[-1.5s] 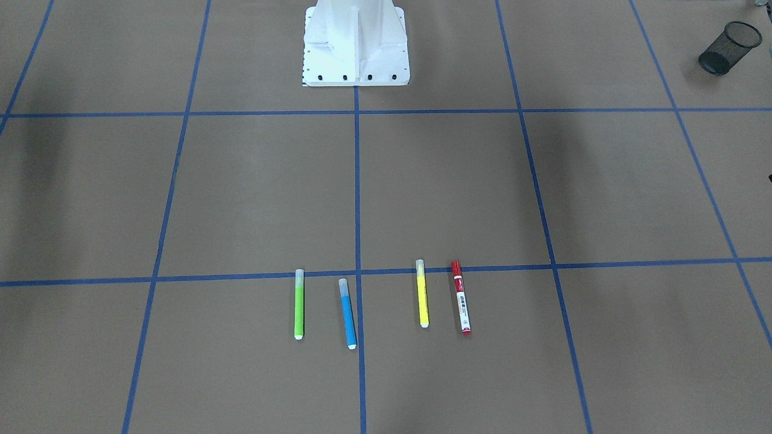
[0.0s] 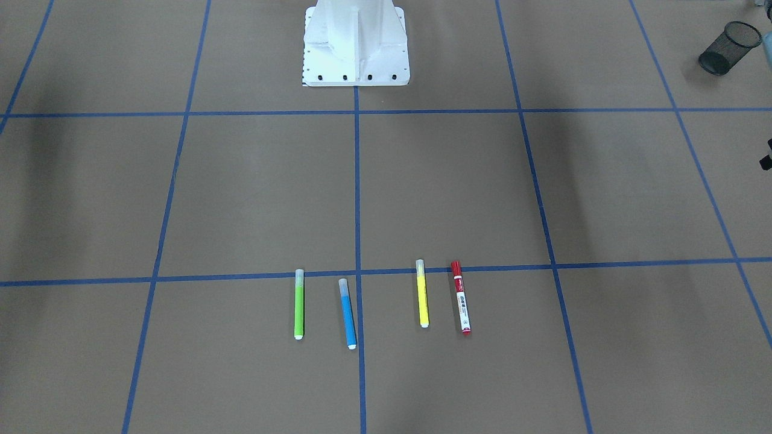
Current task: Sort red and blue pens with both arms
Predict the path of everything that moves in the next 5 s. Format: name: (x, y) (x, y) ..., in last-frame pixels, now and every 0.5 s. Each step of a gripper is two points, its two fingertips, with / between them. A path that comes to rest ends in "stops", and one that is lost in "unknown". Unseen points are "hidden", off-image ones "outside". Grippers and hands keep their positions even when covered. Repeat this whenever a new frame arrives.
robot's left gripper: outside/(765, 167) outside/(765, 169) outside/(755, 166) outside/(742, 166) (721, 208)/(674, 201) (583, 249)/(537, 243) (516, 287)/(472, 283) (496, 295)/(456, 292) (483, 289)/(447, 289) (486, 293)/(451, 293) (483, 303)/(450, 303)
robot's right gripper: outside outside outside outside outside outside outside stops

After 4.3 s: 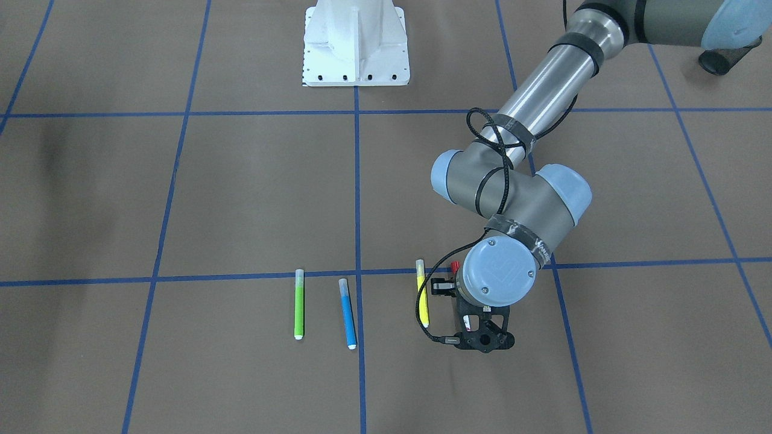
red and white marker: (461, 298) (461, 298) (461, 298) (461, 298) (469, 292) (478, 287) (526, 259) (604, 214) (681, 173) (735, 155) (753, 154)
robot's left gripper: (486, 291)/(450, 291) (485, 301)/(450, 301) (479, 305)/(450, 305) (467, 305)/(454, 305) (466, 306)/(458, 306) (470, 302)/(462, 302) (516, 275)/(508, 275) (612, 218)/(604, 218) (709, 164)/(703, 165) (741, 167)/(736, 168) outside
robot's right gripper: (4, 187)/outside (6, 187)/outside (6, 186)/outside (6, 186)/outside (6, 187)/outside (7, 192)/outside (27, 209)/outside (62, 221)/(8, 230) (73, 226)/(19, 233) stops

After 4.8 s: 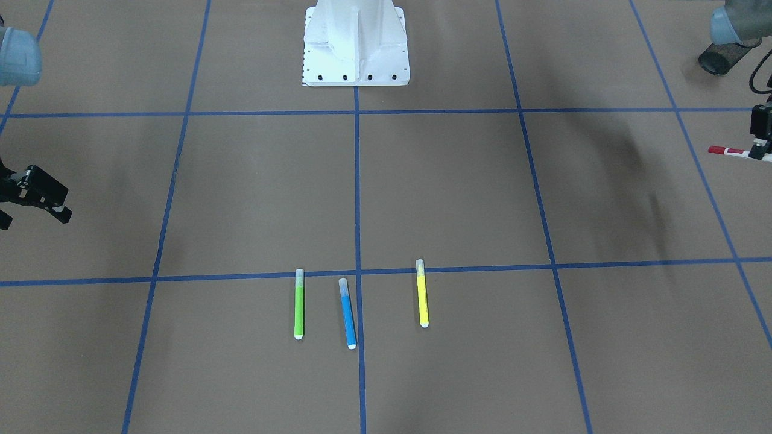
red and white marker: (753, 154) hidden hidden hidden hidden hidden hidden (745, 44) stops
robot's left gripper: (761, 160)/(757, 159) outside outside outside outside outside outside outside outside/(767, 20) outside outside
robot's right gripper: (74, 226)/(20, 233) (75, 226)/(21, 233) (76, 226)/(22, 234) (78, 228)/(24, 235) (80, 228)/(27, 234) (81, 229)/(28, 235) (81, 230)/(27, 237) (82, 230)/(28, 237) (92, 237)/(38, 242) (136, 245)/(83, 248) (190, 245)/(139, 247)

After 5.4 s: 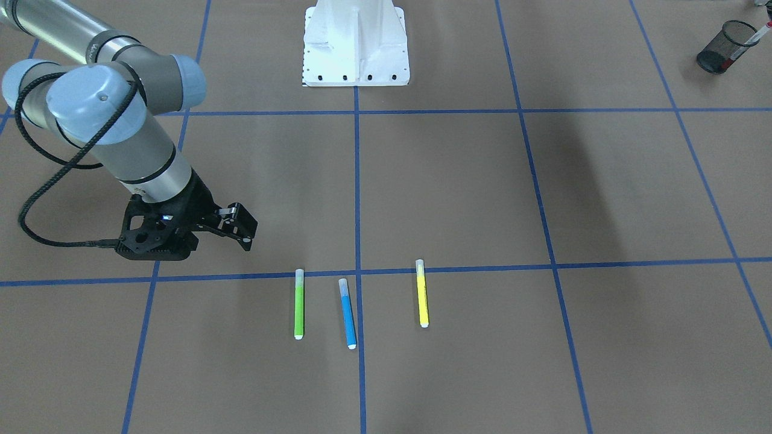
robot's left gripper: outside outside/(741, 241) (735, 245)/(698, 241) (712, 245)/(676, 241) (712, 236)/(676, 232) (712, 225)/(676, 219) (712, 222)/(677, 216) (713, 218)/(677, 212) (713, 216)/(677, 209) stops
robot's right gripper: (254, 250)/(204, 251) (319, 277)/(269, 278) (355, 290)/(308, 296) (364, 288)/(322, 296) (361, 291)/(324, 299) (366, 291)/(333, 299) (367, 300)/(336, 309) (363, 307)/(337, 315) (355, 310)/(347, 313) (366, 314)/(357, 317) (329, 297)/(320, 299)

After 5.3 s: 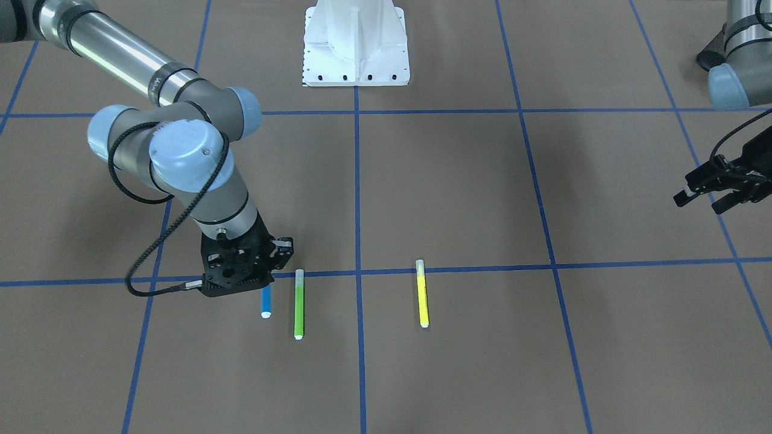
blue pen: (267, 283) (198, 299) (129, 314) (80, 325) hidden hidden hidden hidden hidden hidden hidden
robot's right gripper: (279, 280)/(270, 282) (207, 265)/(197, 267) (149, 301)/(139, 303) (62, 325)/(51, 328) outside outside outside outside outside outside outside

